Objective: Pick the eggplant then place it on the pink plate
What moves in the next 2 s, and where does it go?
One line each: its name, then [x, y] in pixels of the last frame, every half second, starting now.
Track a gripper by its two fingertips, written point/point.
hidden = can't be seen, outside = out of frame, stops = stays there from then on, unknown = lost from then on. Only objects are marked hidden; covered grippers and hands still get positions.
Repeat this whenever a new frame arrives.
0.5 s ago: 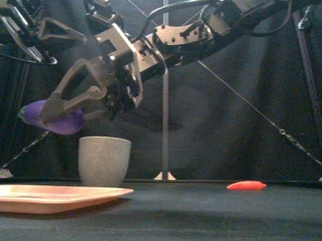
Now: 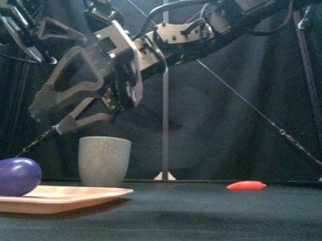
purple eggplant: [13, 177] [2, 174] [5, 174] stops
right gripper: [33, 117]/[57, 131] [132, 31]/[135, 56] [230, 0]/[218, 22] [254, 8]/[239, 33] [259, 10]/[243, 35]

